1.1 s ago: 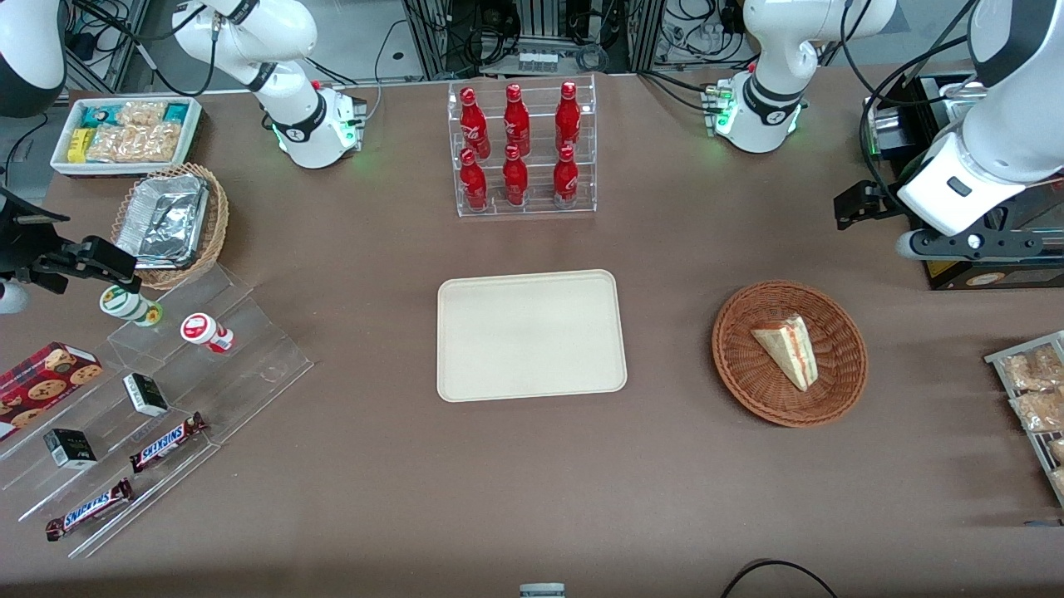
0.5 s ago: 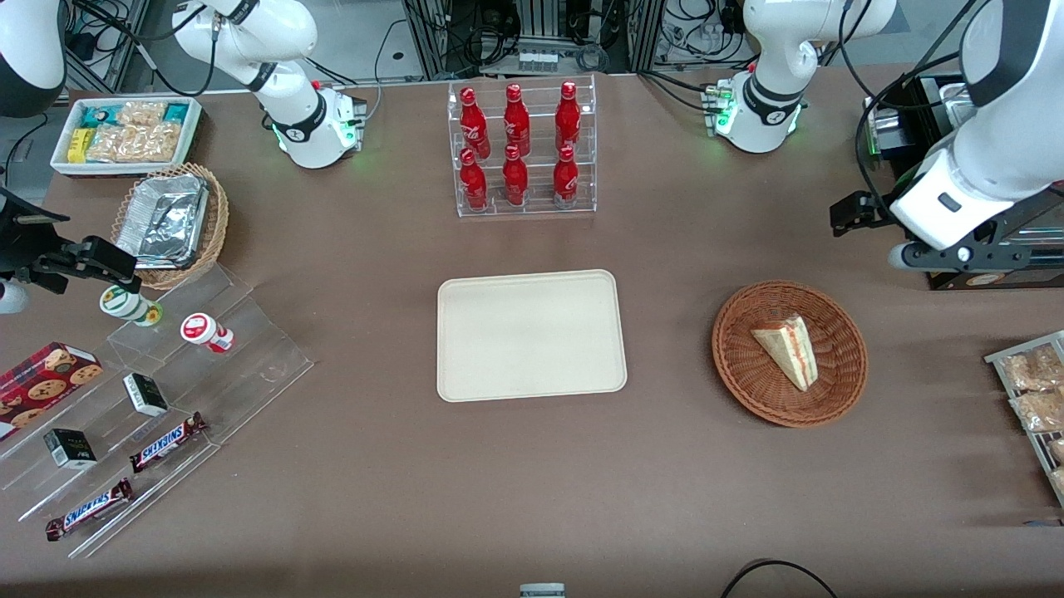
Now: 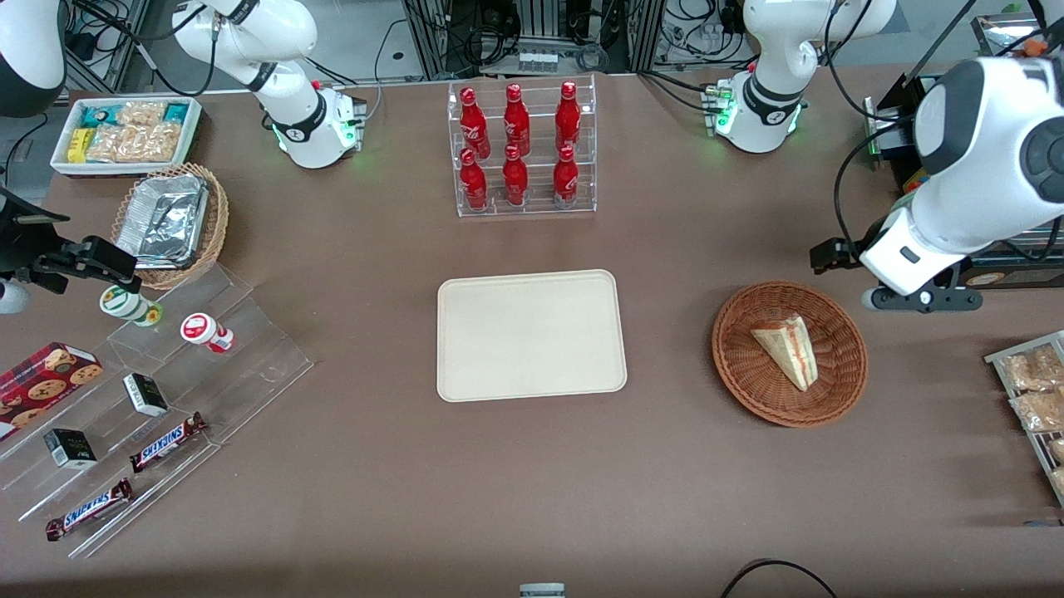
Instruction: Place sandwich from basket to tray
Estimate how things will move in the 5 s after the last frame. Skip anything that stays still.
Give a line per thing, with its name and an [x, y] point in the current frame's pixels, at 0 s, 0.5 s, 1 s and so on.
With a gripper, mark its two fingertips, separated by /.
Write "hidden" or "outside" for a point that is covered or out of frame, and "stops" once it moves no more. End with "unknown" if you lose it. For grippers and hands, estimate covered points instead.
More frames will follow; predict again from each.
triangular sandwich: [788, 350] [788, 350] [788, 350] [788, 350] [788, 350] [788, 350] [789, 346] [789, 342] [778, 337] [711, 327] [645, 316]
gripper: [819, 268]/[878, 268] [807, 296]/[860, 294] [803, 315]/[851, 302] [800, 336]/[835, 307] [784, 338]/[816, 308] [779, 341]/[811, 312] [773, 347]/[803, 320] [780, 338]/[792, 328] [778, 319]/[784, 316] [713, 293]/[721, 292] [650, 291]/[657, 291]

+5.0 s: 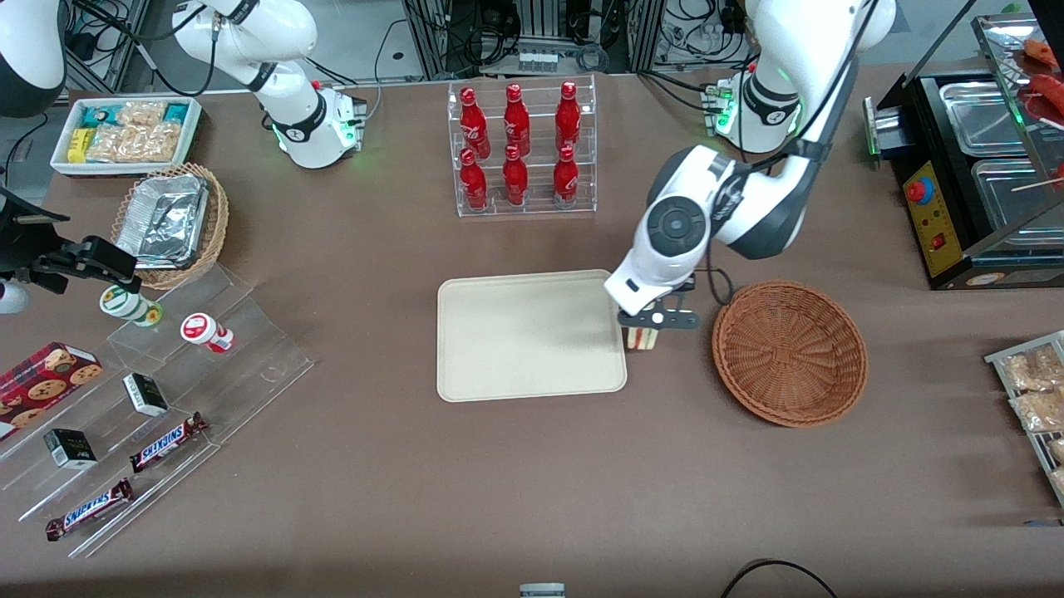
triangular sandwich: [642, 316] [608, 319] [574, 323] [551, 330] [540, 336] stops
gripper: [648, 291]/[655, 291] [598, 292]/[606, 292] [571, 295]/[578, 295] [548, 312]/[555, 311] [538, 320]/[545, 318] [536, 320]/[543, 318] [518, 322]/[551, 314] [519, 308]/[565, 301] [577, 304]/[629, 296] [663, 300]/[719, 299] [735, 264]/[794, 268]

